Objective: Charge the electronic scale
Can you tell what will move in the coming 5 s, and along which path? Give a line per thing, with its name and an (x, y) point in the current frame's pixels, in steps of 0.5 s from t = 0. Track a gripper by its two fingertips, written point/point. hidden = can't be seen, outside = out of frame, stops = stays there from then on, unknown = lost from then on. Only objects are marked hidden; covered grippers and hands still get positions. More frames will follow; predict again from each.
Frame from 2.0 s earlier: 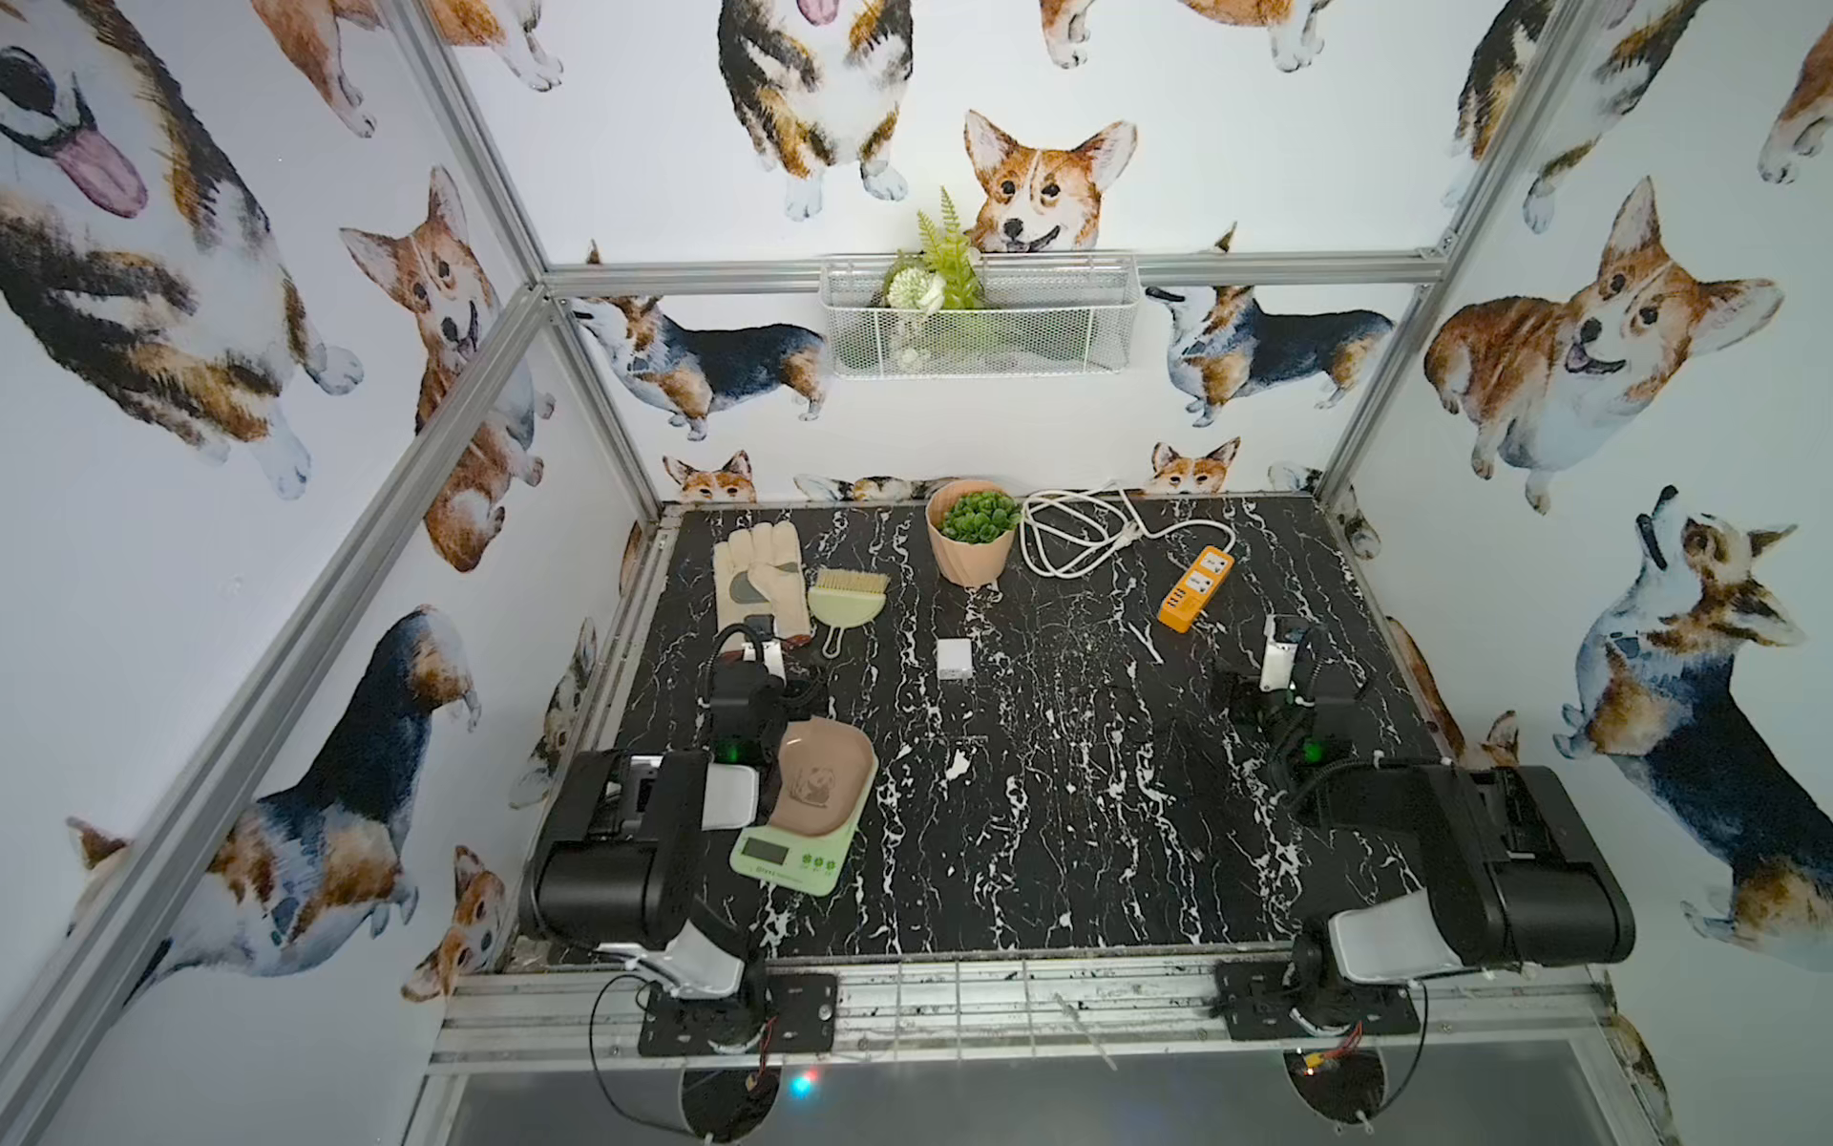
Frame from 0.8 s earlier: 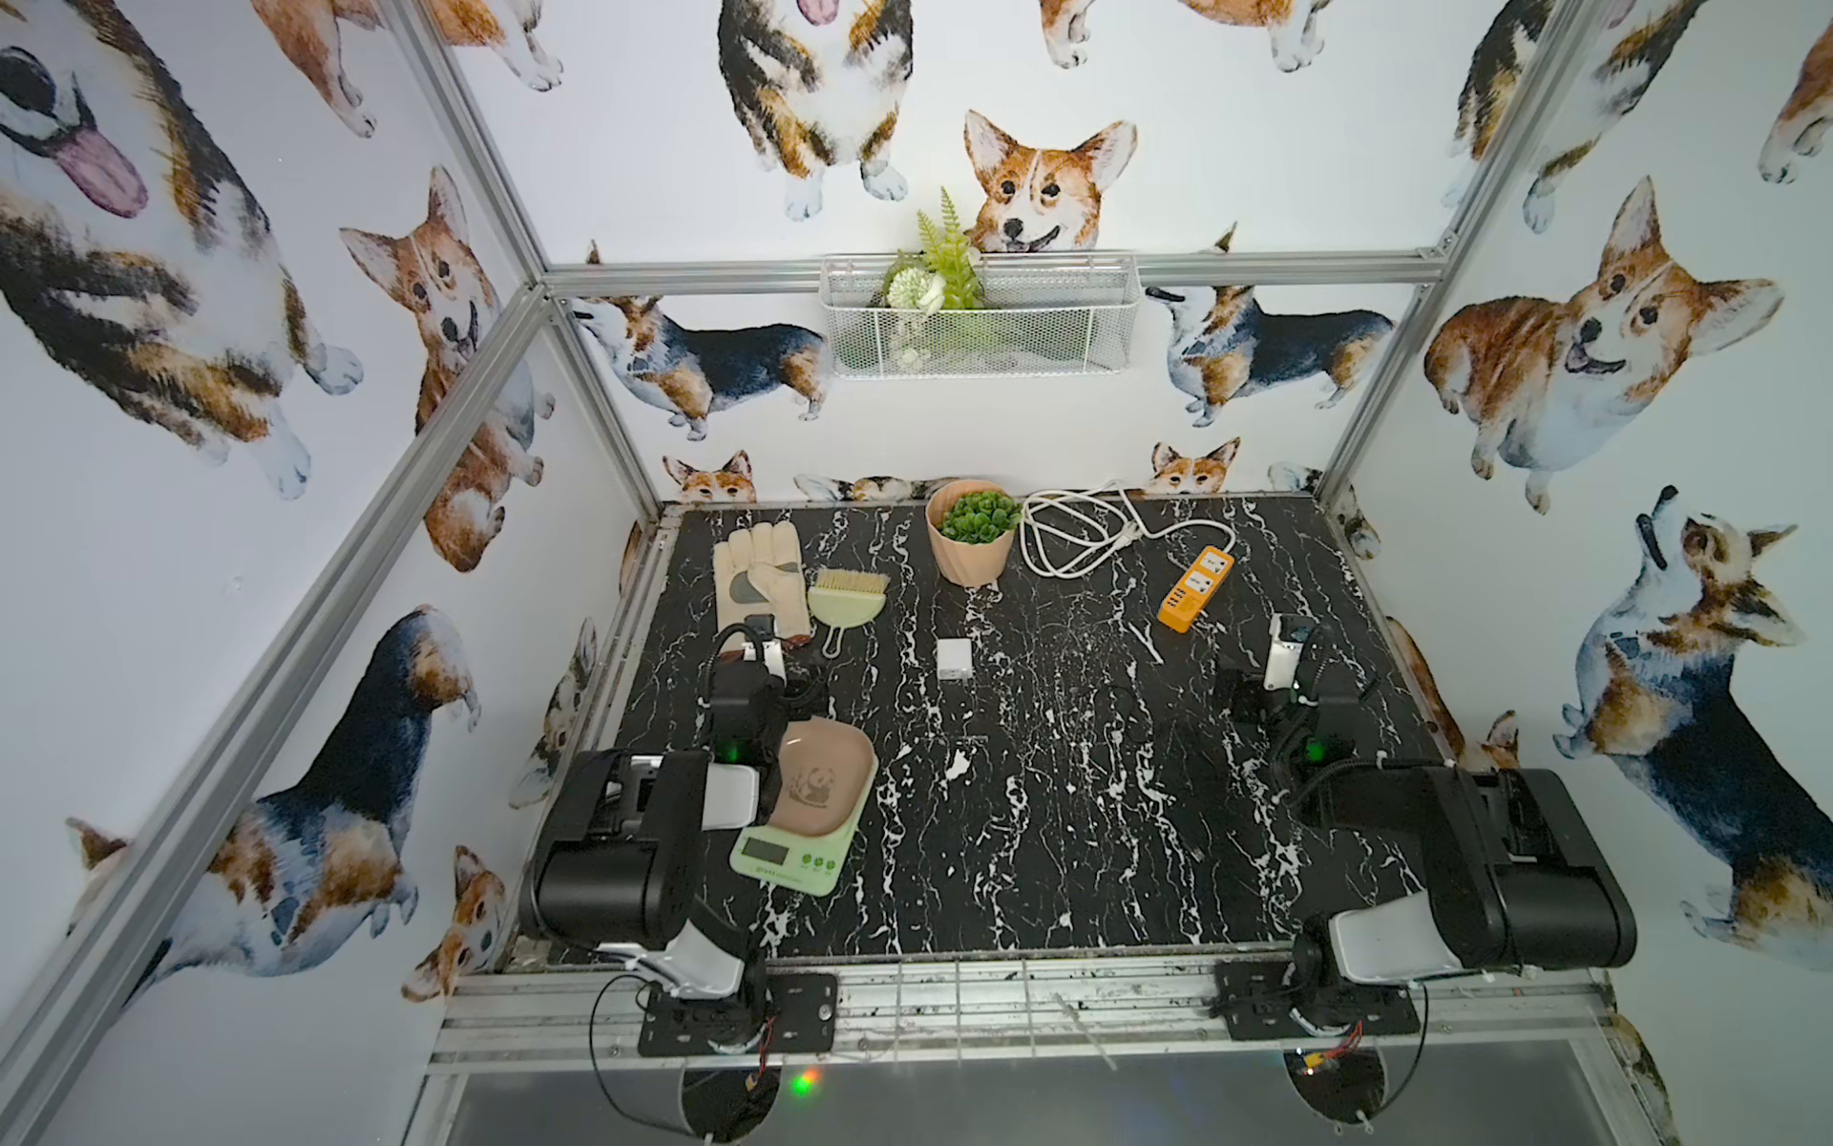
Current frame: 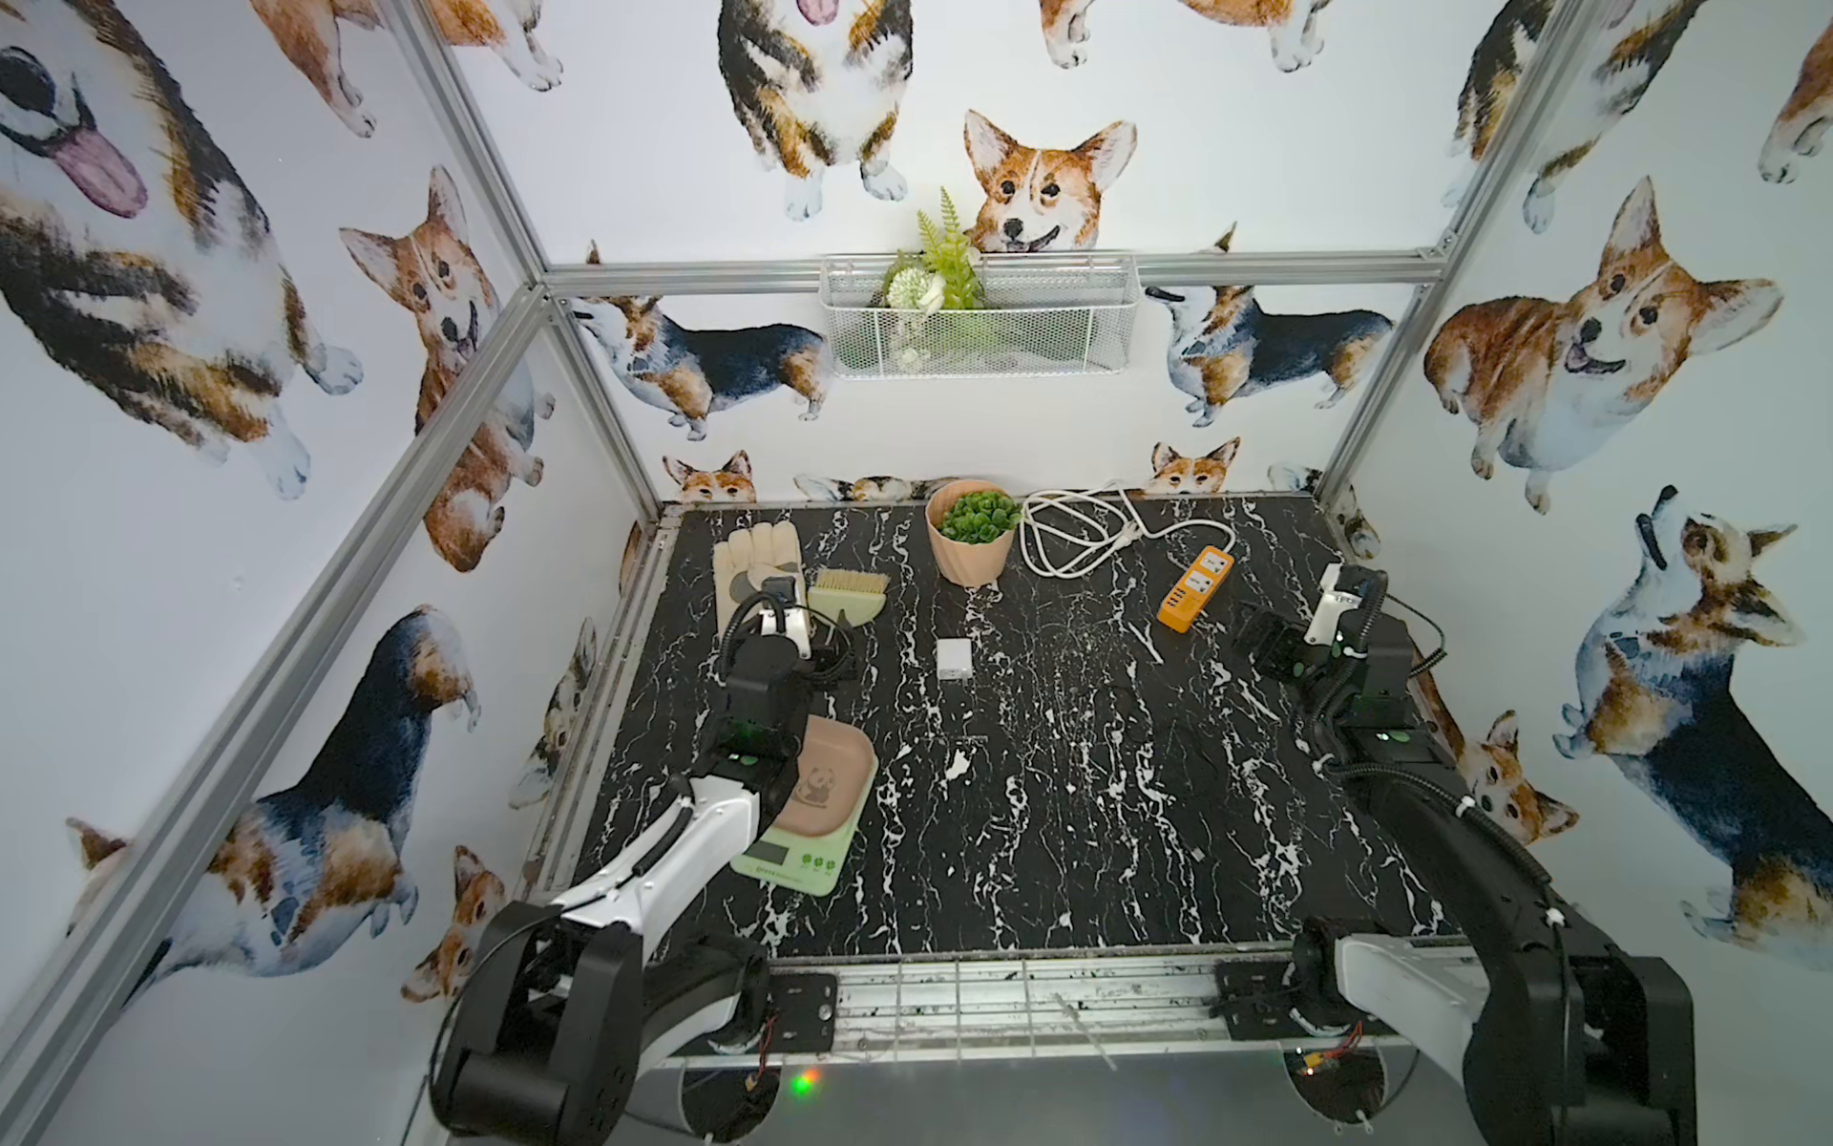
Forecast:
left gripper: (805, 642)/(842, 645) (931, 625)/(965, 639) (953, 629)/(980, 644) (976, 650)/(995, 672) (996, 675)/(1008, 703) (1068, 715)/(1048, 752) (1109, 766)/(1086, 803) (1126, 751)/(1106, 791) (1128, 743)/(1108, 783) (1121, 754)/(1111, 773) (1104, 701)/(1100, 711)
right gripper: (1255, 650)/(1274, 630) (1194, 696)/(1217, 668) (1171, 767)/(1185, 733) (1153, 777)/(1165, 742) (1156, 785)/(1162, 748) (1151, 762)/(1157, 725) (1168, 719)/(1157, 682) (1169, 706)/(1155, 666) (1171, 705)/(1156, 665) (1171, 707)/(1157, 667) (1175, 660)/(1165, 624)

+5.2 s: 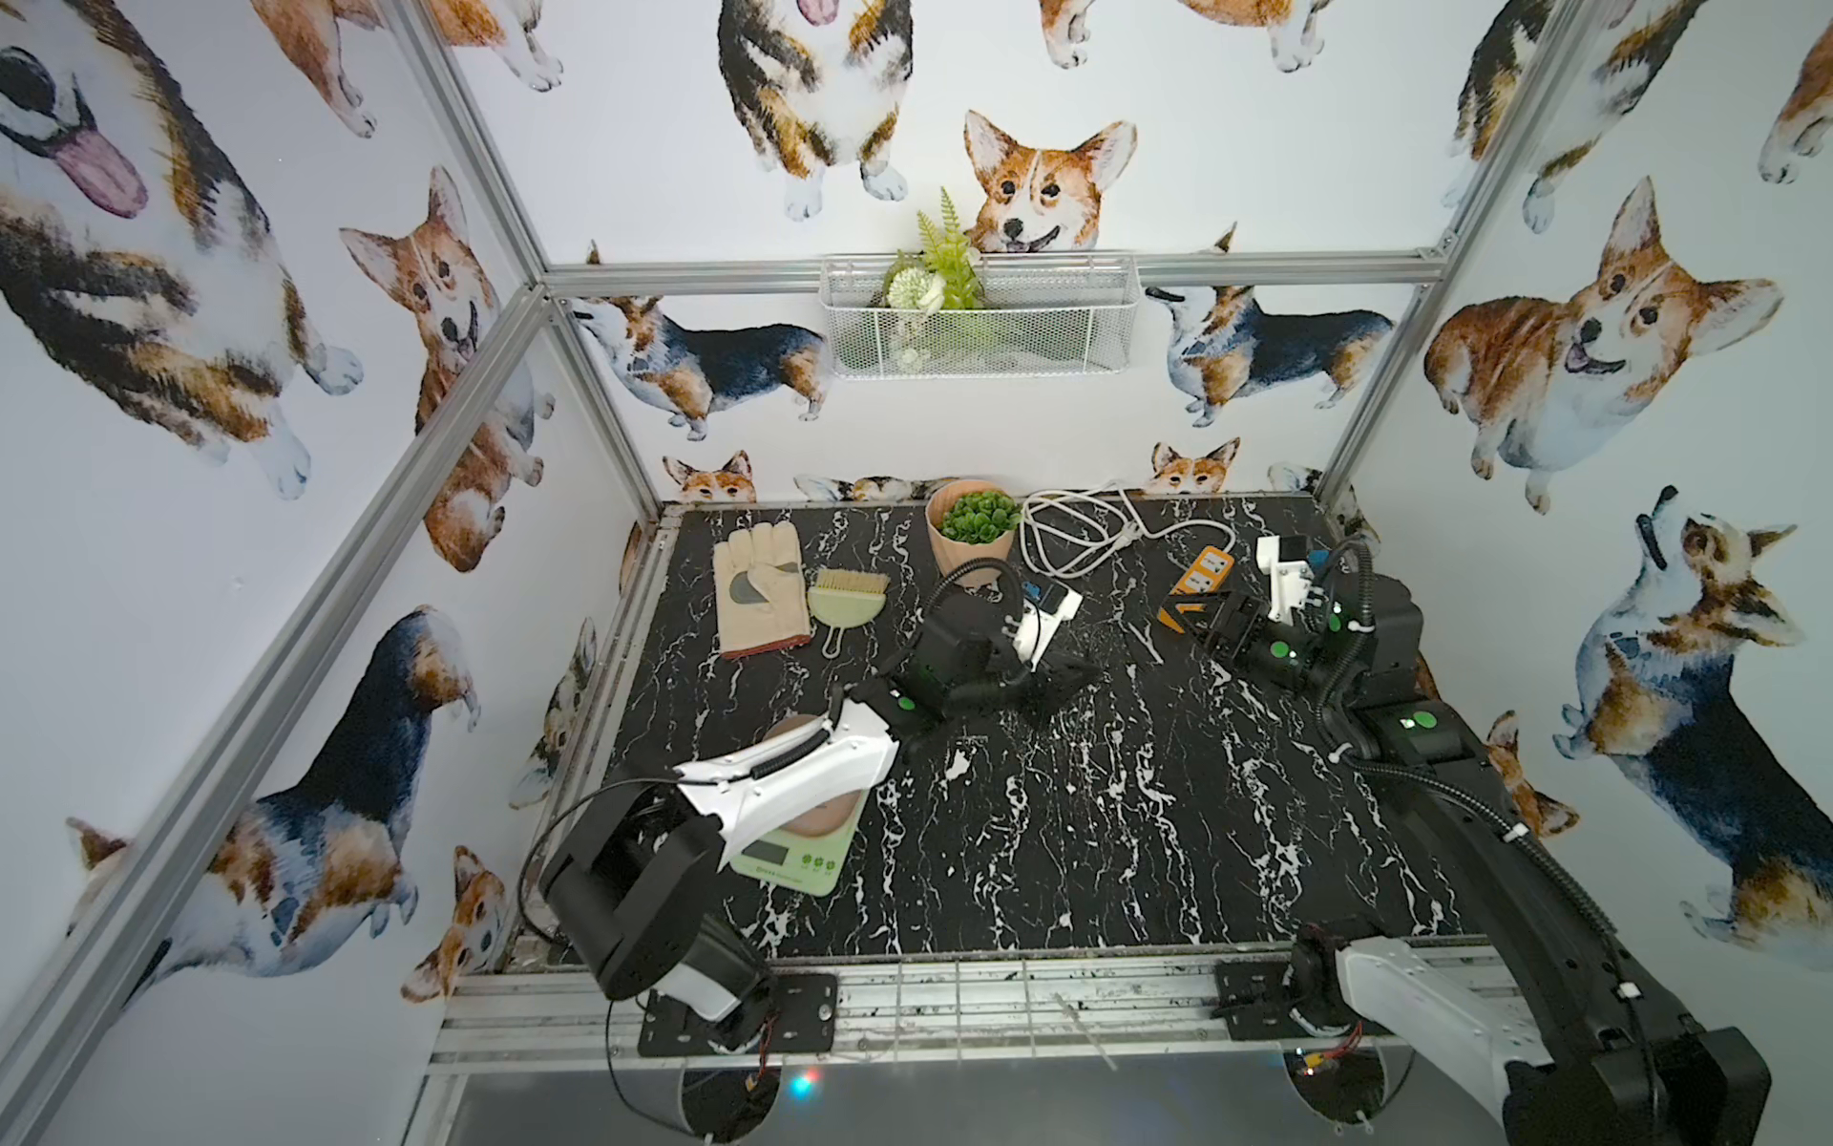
left gripper: (1097, 673)/(1094, 682) (1067, 677)/(1064, 686) (1057, 688)/(1054, 696) (1058, 688)/(1055, 696) (1060, 684)/(1058, 692) (1060, 677)/(1060, 685) (1058, 669)/(1058, 677) (1060, 657)/(1060, 665) stops
right gripper: (1177, 636)/(1169, 602) (1120, 642)/(1112, 619) (1081, 662)/(1075, 641) (1075, 666)/(1070, 645) (1081, 655)/(1074, 631) (1088, 637)/(1079, 612) (1090, 631)/(1084, 605) (1094, 633)/(1088, 607) (1094, 633)/(1088, 607) (1089, 640)/(1082, 615) (1081, 653)/(1073, 630)

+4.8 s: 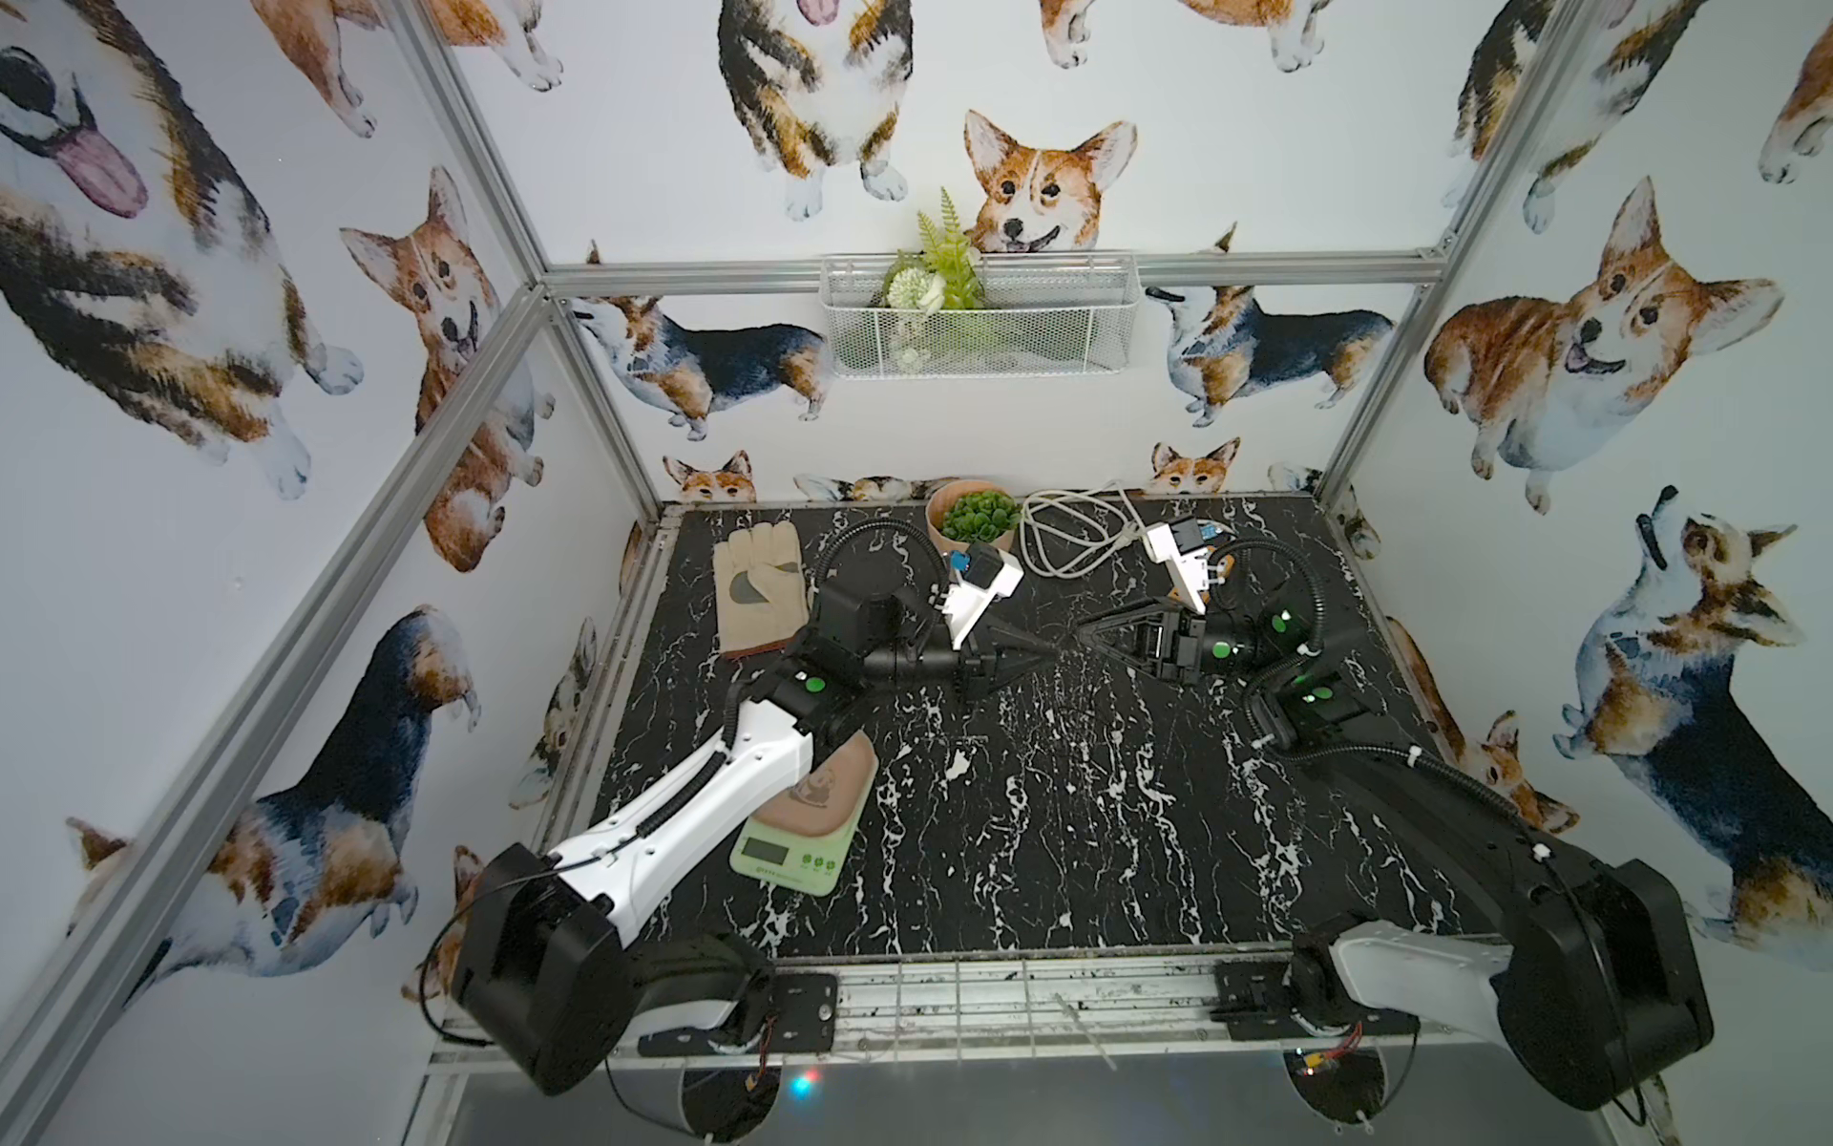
white charger block: hidden hidden hidden hidden hidden hidden (954, 659) (954, 659) (954, 659) hidden (1044, 681)
thin black charging cable: (1080, 645) (1080, 650) (1080, 650) (1080, 650) (1080, 650) (1094, 645) (1106, 645) stops
left gripper: (1060, 647)/(1060, 656) (1066, 665)/(1066, 673) (1066, 665)/(1066, 673) (1062, 659)/(1066, 678) (1058, 654)/(1066, 684) (1016, 641)/(988, 679) (978, 664)/(942, 668) (983, 673)/(939, 670) (978, 672)/(943, 670) (1004, 676)/(978, 683) (1042, 666)/(1050, 701)
right gripper: (1083, 647)/(1074, 625) (1077, 665)/(1071, 642) (1071, 670)/(1068, 653) (1069, 670)/(1067, 657) (1066, 670)/(1066, 661) (1124, 642)/(1124, 633) (1144, 654)/(1144, 646) (1151, 659)/(1151, 650) (1157, 657)/(1157, 649) (1177, 649)/(1177, 640) (1160, 647)/(1160, 638)

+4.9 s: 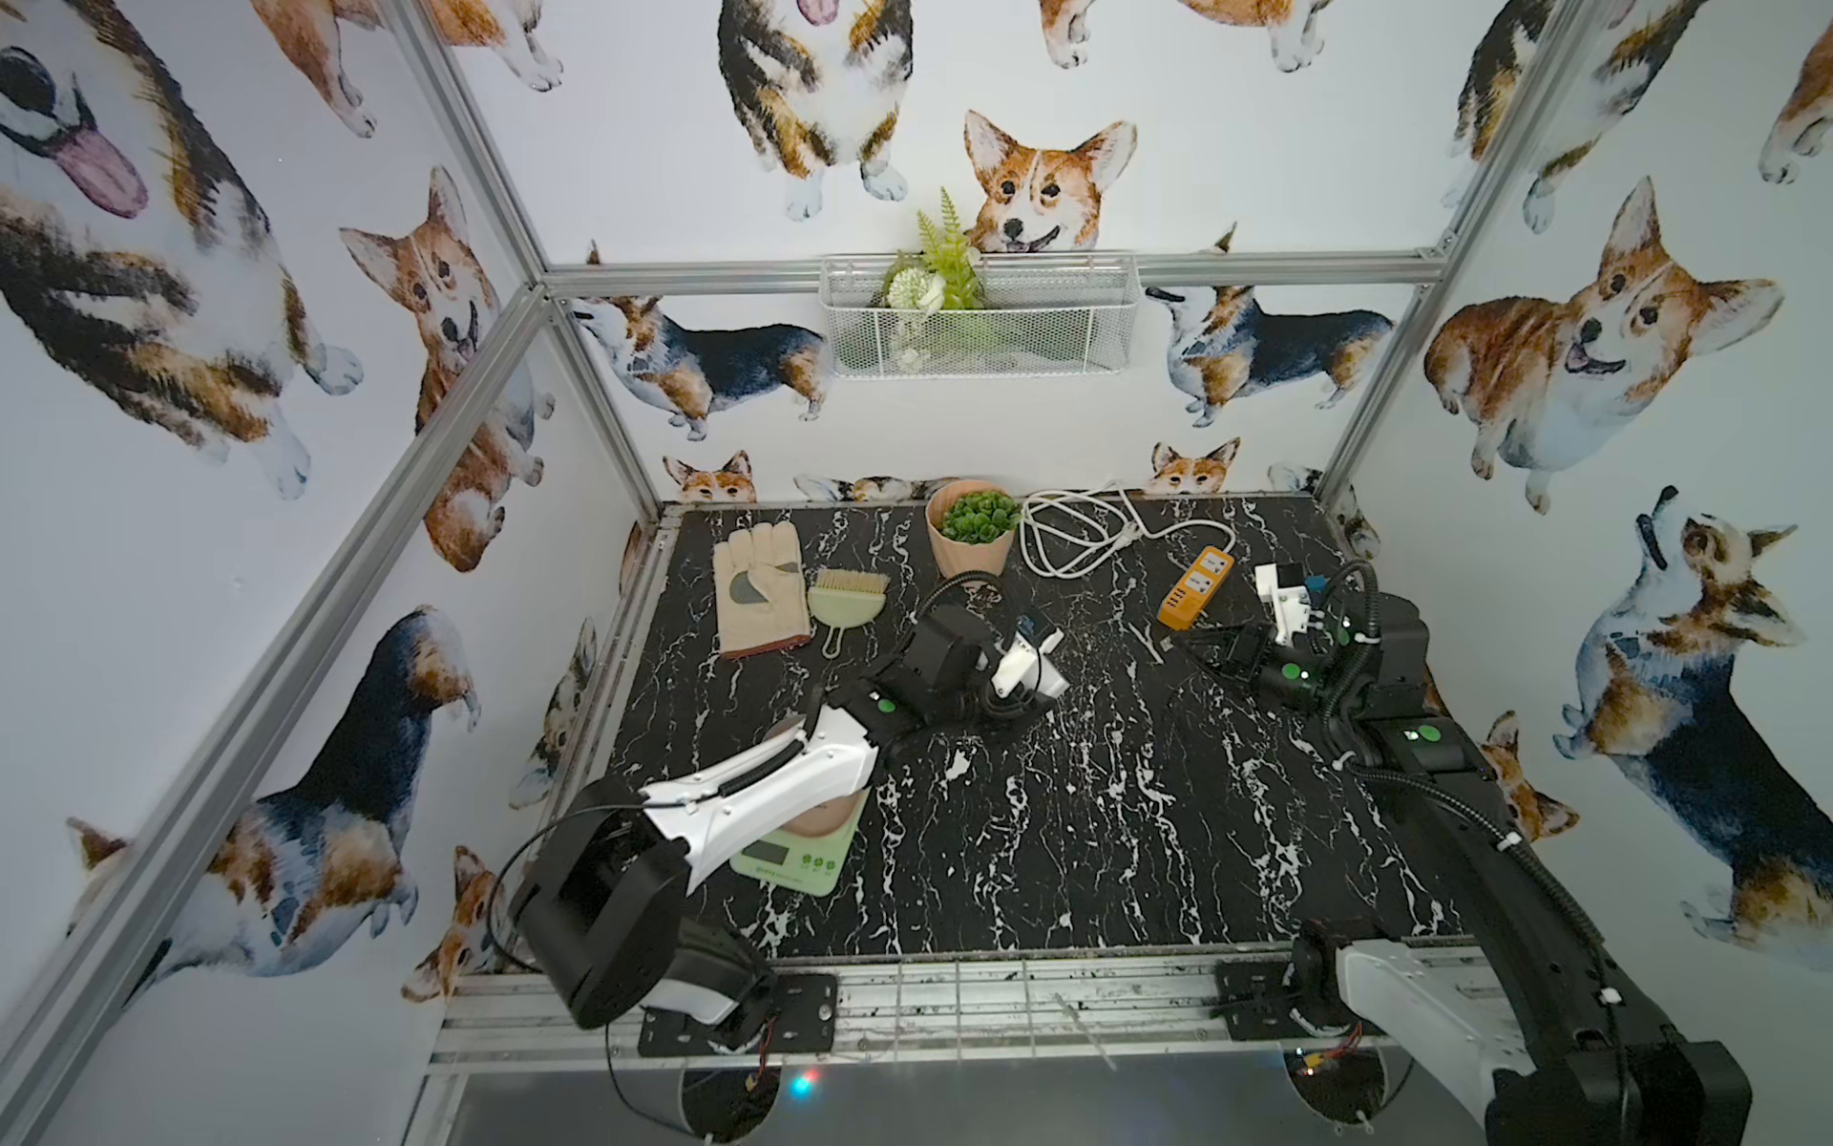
thin black charging cable: (1120, 645) (1100, 650) (1088, 650) stops
right gripper: (1174, 642)/(1174, 633) (1105, 668)/(1105, 659) (1083, 676)/(1083, 668) (1074, 679)/(1074, 670) (1072, 675)/(1072, 667) (1070, 673)/(1070, 665) (1065, 675)/(1065, 666) stops

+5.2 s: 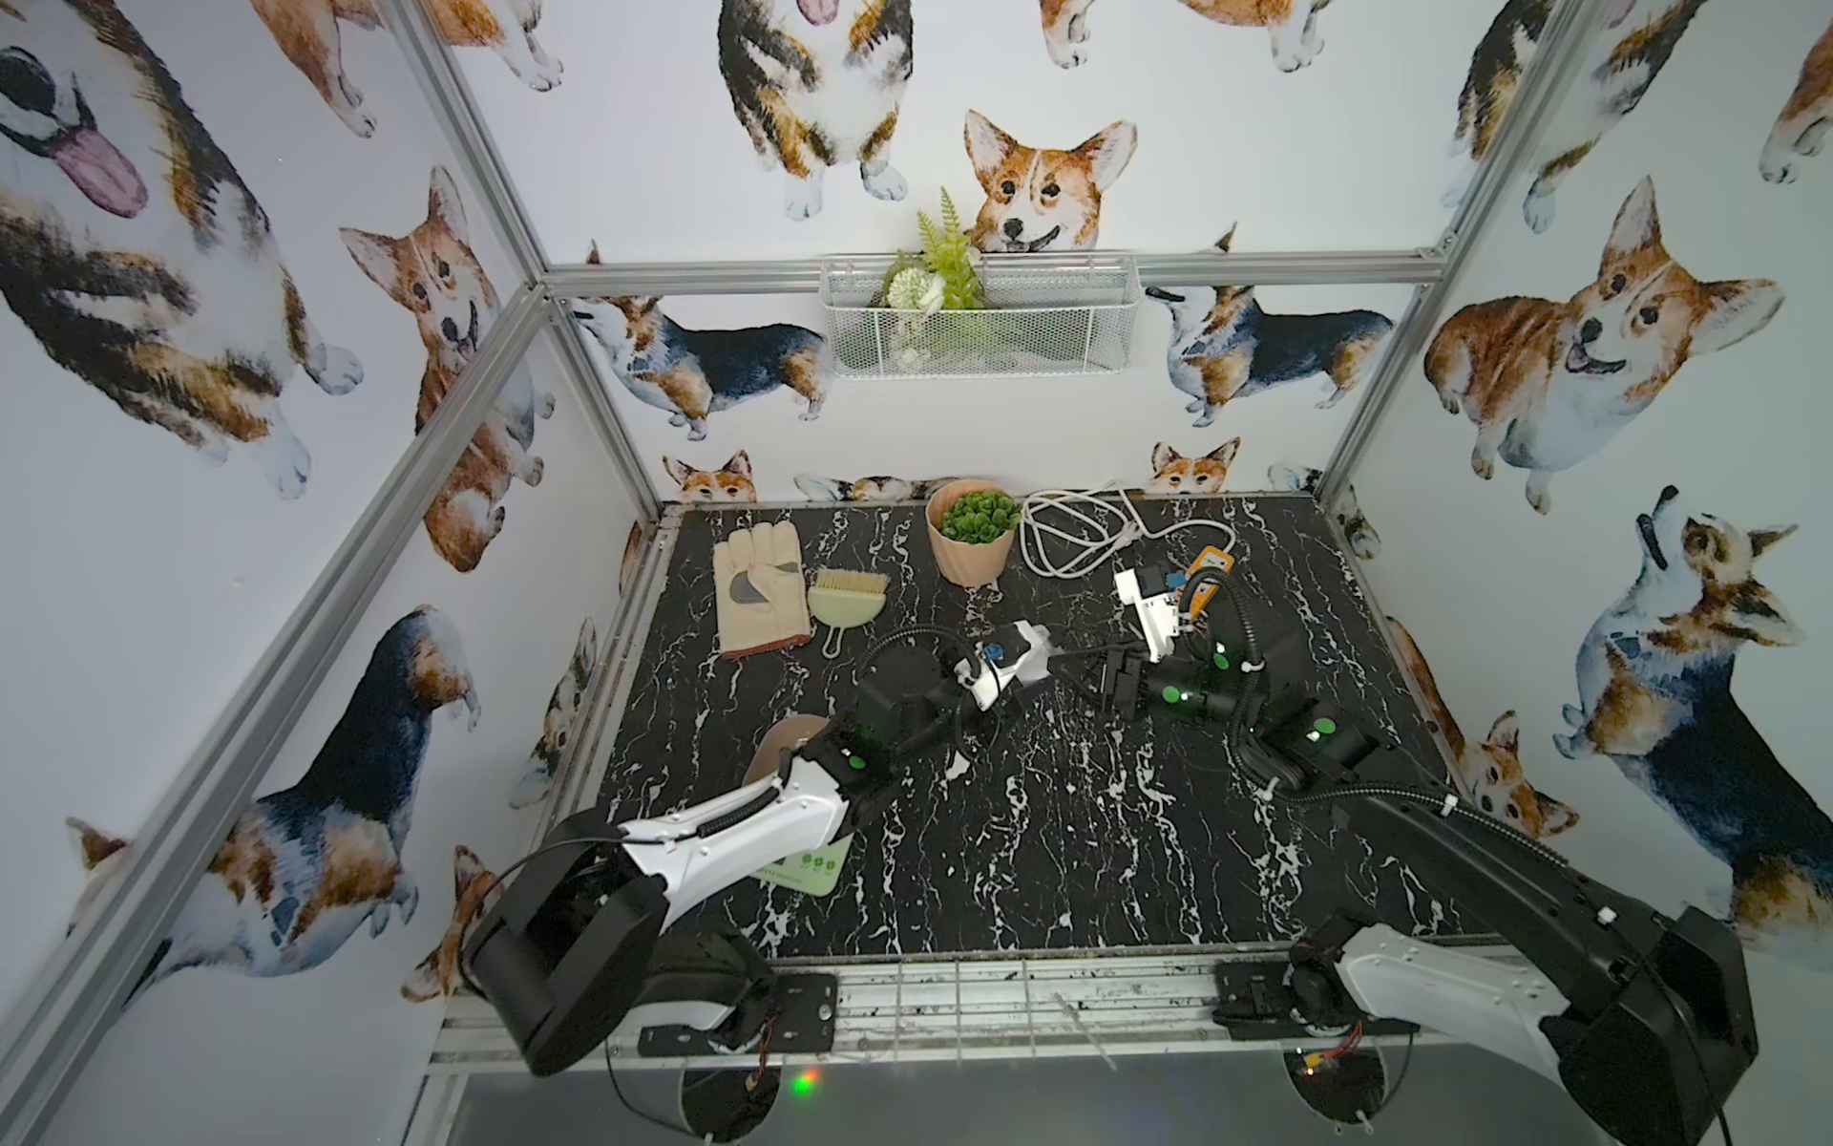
white charger block: (1031, 653) (1040, 653) (1045, 653) (1046, 654) (1047, 655) (1047, 656) (1042, 653) (1044, 653) (1051, 653) (1060, 656) (1154, 610)
thin black charging cable: (1080, 647) (1083, 647) (1086, 647) (1086, 647) (1086, 647) (1086, 647) (1086, 647) (1086, 647) (1088, 647) (1094, 647) (1137, 645)
left gripper: (1022, 639)/(1040, 673) (1031, 639)/(1048, 673) (1037, 639)/(1054, 673) (1038, 640)/(1054, 675) (1039, 641)/(1054, 677) (1039, 641)/(1053, 679) (1034, 639)/(1051, 676) (1034, 638)/(1052, 679) (1034, 636)/(1057, 690) (1022, 642)/(1060, 699) (1000, 702)/(1025, 736)
right gripper: (1051, 668)/(1051, 659) (1074, 668)/(1071, 642) (1071, 662)/(1066, 636) (1072, 663)/(1067, 636) (1073, 664)/(1067, 636) (1073, 665)/(1066, 636) (1066, 668)/(1057, 633) (1049, 673)/(1043, 637) (1051, 673)/(1048, 642) (1066, 673)/(1060, 642) (1157, 625)/(1151, 596)

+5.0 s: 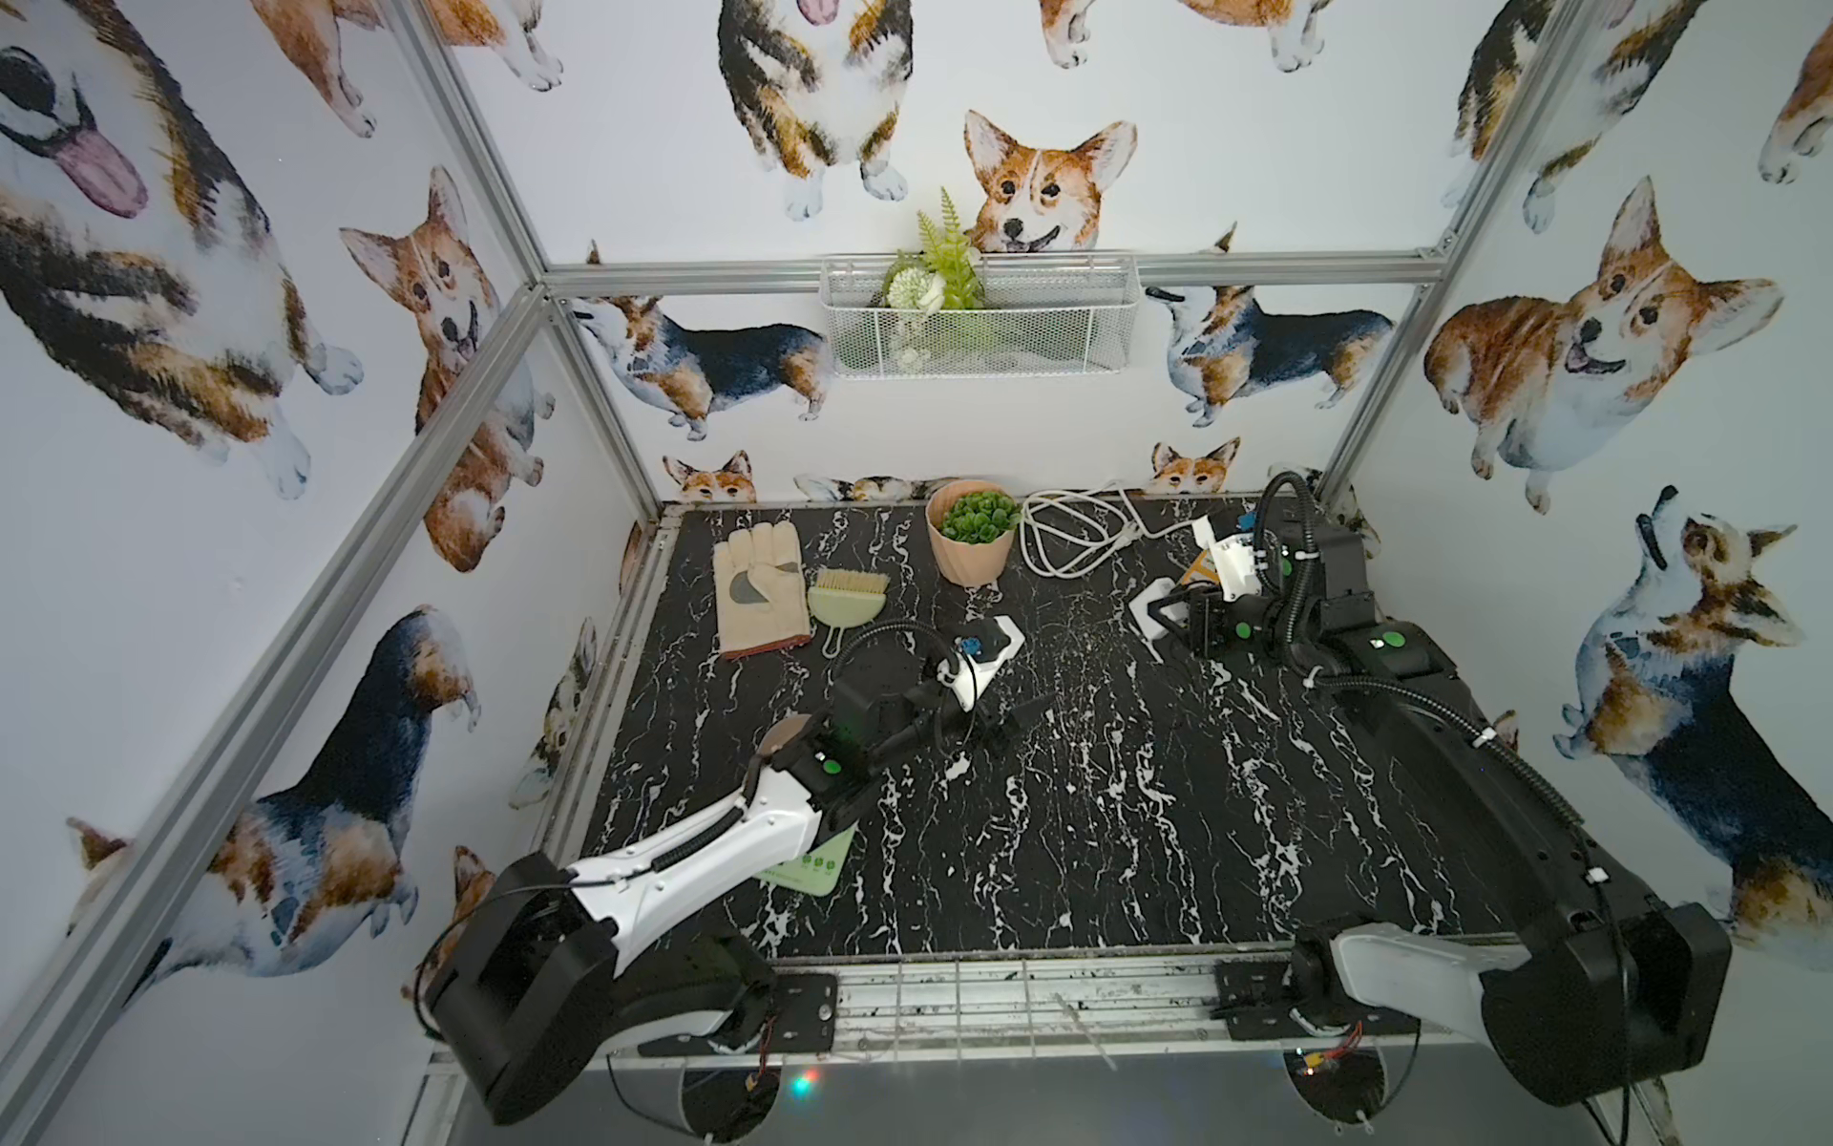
white charger block: (1154, 610) (1203, 571) (1206, 561) (1224, 560) (1249, 554) (1266, 558) (1266, 561) (1247, 559) (1211, 543) (1201, 560) (1206, 564)
thin black charging cable: (1137, 645) (1164, 635) (1167, 630) (1173, 629) (1184, 627) (1193, 627) (1194, 627) (1185, 625) (1164, 611) (1157, 621) (1157, 625)
left gripper: (1000, 702)/(1025, 736) (983, 736)/(1002, 775) (984, 746)/(1000, 786) (1042, 707)/(1043, 747) (1136, 652)/(1113, 688) (1175, 670)/(1147, 697) (1170, 689)/(1157, 699) (1145, 662)/(1136, 668) (1127, 619)/(1121, 627) (1104, 648)/(1096, 657) (1097, 662)/(1088, 670)
right gripper: (1157, 625)/(1151, 596) (1206, 585)/(1197, 559) (1210, 574)/(1201, 550) (1230, 571)/(1218, 548) (1255, 567)/(1244, 542) (1271, 572)/(1262, 544) (1272, 576)/(1263, 547) (1253, 574)/(1242, 545) (1217, 557)/(1205, 531) (1206, 575)/(1195, 549) (1211, 579)/(1200, 553)

